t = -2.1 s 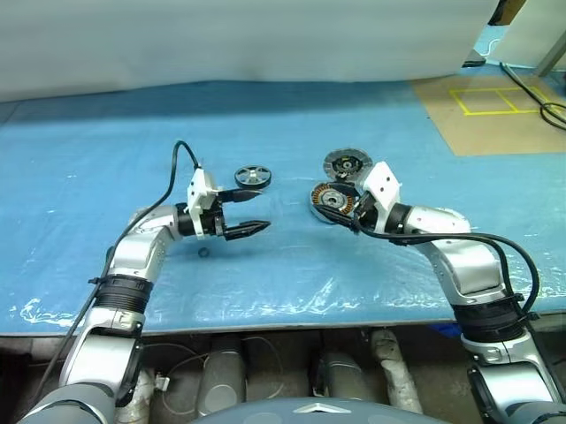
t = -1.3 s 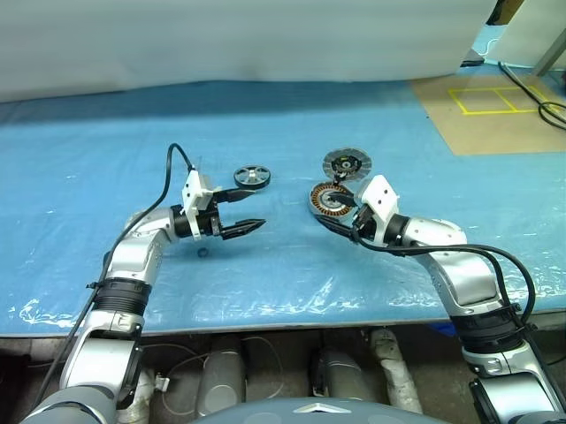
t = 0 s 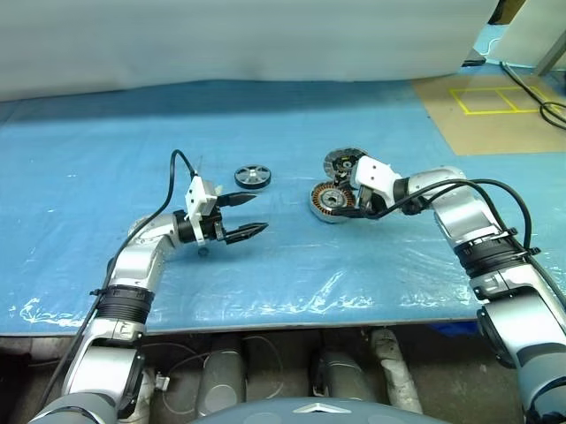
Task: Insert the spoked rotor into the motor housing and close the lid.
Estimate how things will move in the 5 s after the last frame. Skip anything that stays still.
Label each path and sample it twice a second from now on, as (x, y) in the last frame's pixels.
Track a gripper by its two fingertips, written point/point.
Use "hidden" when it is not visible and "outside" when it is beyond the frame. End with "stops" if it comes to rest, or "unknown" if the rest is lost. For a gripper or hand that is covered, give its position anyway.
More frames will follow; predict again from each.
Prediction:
motor housing with copper coils: (332, 202) (332, 202) (332, 202) (330, 202) (314, 207) (280, 227) (277, 234) (272, 232) stops
round silver motor lid: (347, 165) (347, 165) (347, 164) (344, 164) (326, 171) (292, 187) (285, 191) (276, 190) (269, 192) stops
left gripper: (257, 195)/(268, 224) (253, 203)/(265, 231) (253, 204)/(266, 233) (255, 203)/(267, 232) (253, 200)/(265, 229) (240, 206)/(252, 235) (241, 206)/(254, 236) (245, 204)/(257, 235) (243, 207)/(255, 238) (226, 214)/(239, 244) (209, 222)/(223, 250)
right gripper: (337, 185)/(331, 211) (327, 193)/(325, 218) (329, 195)/(327, 218) (329, 198)/(328, 220) (314, 205)/(318, 226) (282, 227)/(290, 246) (281, 232)/(289, 253) (272, 226)/(279, 249) (255, 211)/(264, 243) (277, 215)/(277, 244) (300, 219)/(291, 244)

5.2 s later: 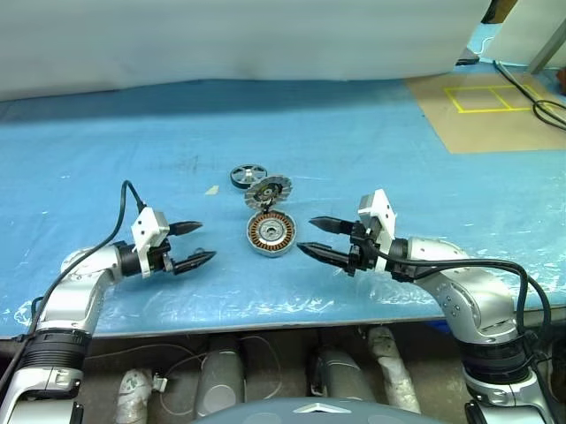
small dark ring: (203, 253) (203, 253) (203, 253) (203, 255) (230, 240) (260, 229) (278, 227) (276, 229) stops
left gripper: (203, 224)/(217, 253) (201, 234)/(214, 262) (204, 243)/(212, 264) (205, 249)/(209, 261) (233, 233)/(236, 245) (264, 222)/(265, 235) (281, 220)/(281, 234) (279, 223)/(279, 235) stops
right gripper: (309, 221)/(296, 245) (299, 226)/(291, 256) (301, 228)/(293, 258) (302, 228)/(294, 257) (305, 221)/(296, 250) (315, 217)/(303, 245) (327, 217)/(312, 243) (332, 219)/(317, 244) stops

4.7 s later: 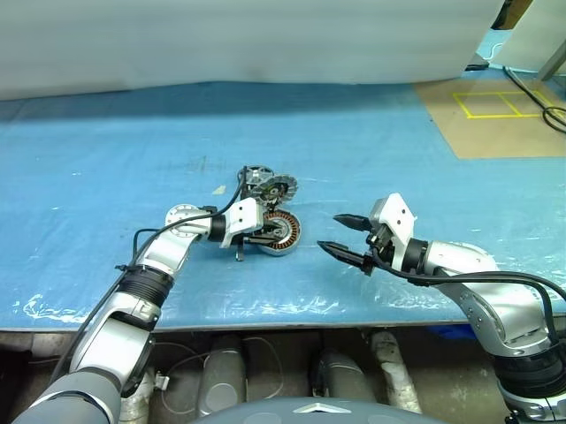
left gripper: (279, 227)/(280, 238) (275, 223)/(275, 236) (279, 223)/(279, 235) (280, 223)/(280, 237) (279, 210)/(282, 238) (254, 224)/(257, 253) (241, 223)/(249, 249) (242, 224)/(250, 251) (248, 221)/(254, 248) (246, 216)/(253, 242) (232, 189)/(244, 209)
right gripper: (333, 217)/(317, 242) (331, 219)/(315, 244) (332, 220)/(316, 245) (333, 221)/(317, 245) (332, 220)/(316, 245) (293, 222)/(292, 225) (270, 223)/(270, 227) (270, 229)/(270, 232) (282, 225)/(282, 228) (271, 212)/(271, 216) (278, 214)/(278, 217)

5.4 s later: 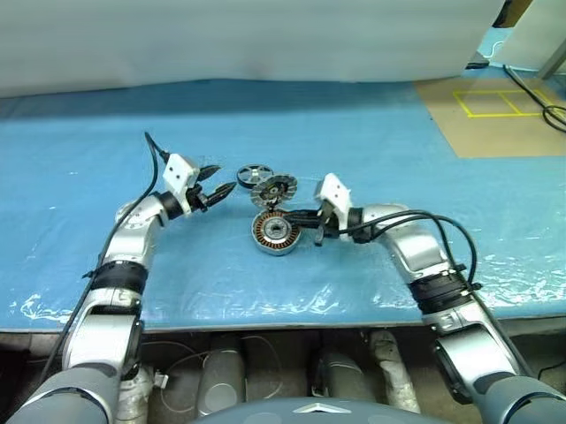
spoked rotor: (252, 177) (253, 177) (259, 176) (260, 176) (262, 176) (262, 176) (254, 173) (234, 176) (213, 202) (231, 224) (260, 226)
left gripper: (221, 167)/(236, 183) (241, 139)/(258, 152) (250, 153)/(261, 169) (261, 166)/(262, 184) (260, 170)/(262, 188) (260, 173)/(262, 184) (251, 172)/(253, 180) (231, 176)/(234, 185) (209, 202)/(213, 213) (226, 225)/(230, 237) (254, 224)/(256, 238)
right gripper: (283, 215)/(283, 218) (316, 216)/(315, 219) (336, 202)/(335, 206) (351, 162)/(350, 166) (356, 164)/(355, 168) (354, 166)/(353, 169) (350, 166)/(349, 169) (340, 161)/(339, 165) (326, 156)/(326, 159) (326, 154)/(325, 157) (334, 157)/(333, 161)

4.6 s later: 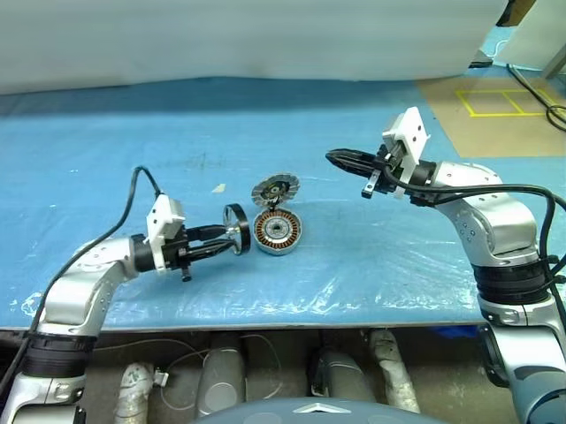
spoked rotor: (236, 229) (266, 225) (273, 215) (270, 218) (271, 220) (275, 221) (276, 227) stops
left gripper: (232, 229)/(235, 242) (260, 223)/(261, 237) (268, 212)/(268, 224) (264, 213)/(264, 227) (264, 215)/(264, 230) (264, 214)/(264, 232) (266, 196)/(270, 219) (250, 210)/(255, 231) (238, 208)/(247, 227) (241, 214)/(249, 239) (234, 227)/(241, 254)
right gripper: (326, 154)/(325, 157) (336, 158)/(335, 162) (345, 166)/(344, 170) (346, 165)/(345, 169) (347, 167)/(346, 170) (348, 169)/(347, 172) (348, 169)/(347, 172) (322, 184)/(322, 188) (277, 203)/(276, 206) (269, 213)/(269, 216) (269, 216)/(269, 220)

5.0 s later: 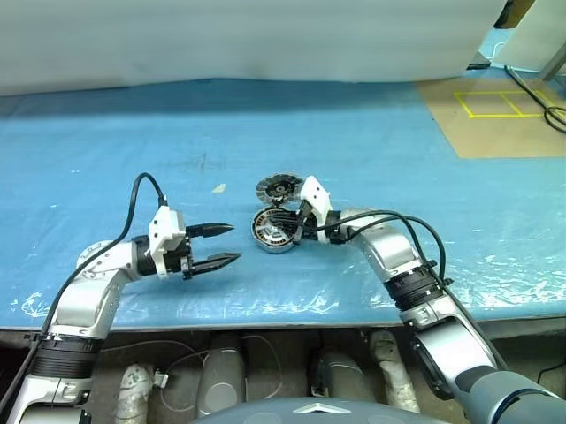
round silver motor lid: (280, 189) (280, 189) (279, 189) (279, 189) (278, 189) (275, 190) (275, 203) (274, 224) stops
left gripper: (234, 227)/(241, 254) (237, 227)/(244, 254) (239, 228)/(245, 255) (239, 226)/(245, 253) (239, 226)/(245, 253) (239, 226)/(244, 253) (239, 226)/(245, 253) (242, 227)/(248, 255) (245, 225)/(251, 253) (245, 223)/(251, 249) (236, 222)/(243, 247)
right gripper: (269, 216)/(269, 220) (270, 216)/(270, 219) (266, 208)/(266, 212) (270, 221)/(270, 225) (288, 208)/(288, 212) (295, 170)/(294, 174) (267, 186)/(267, 190) (269, 207)/(268, 213) (280, 186)/(270, 203) (279, 199)/(265, 230) (275, 208)/(269, 237)

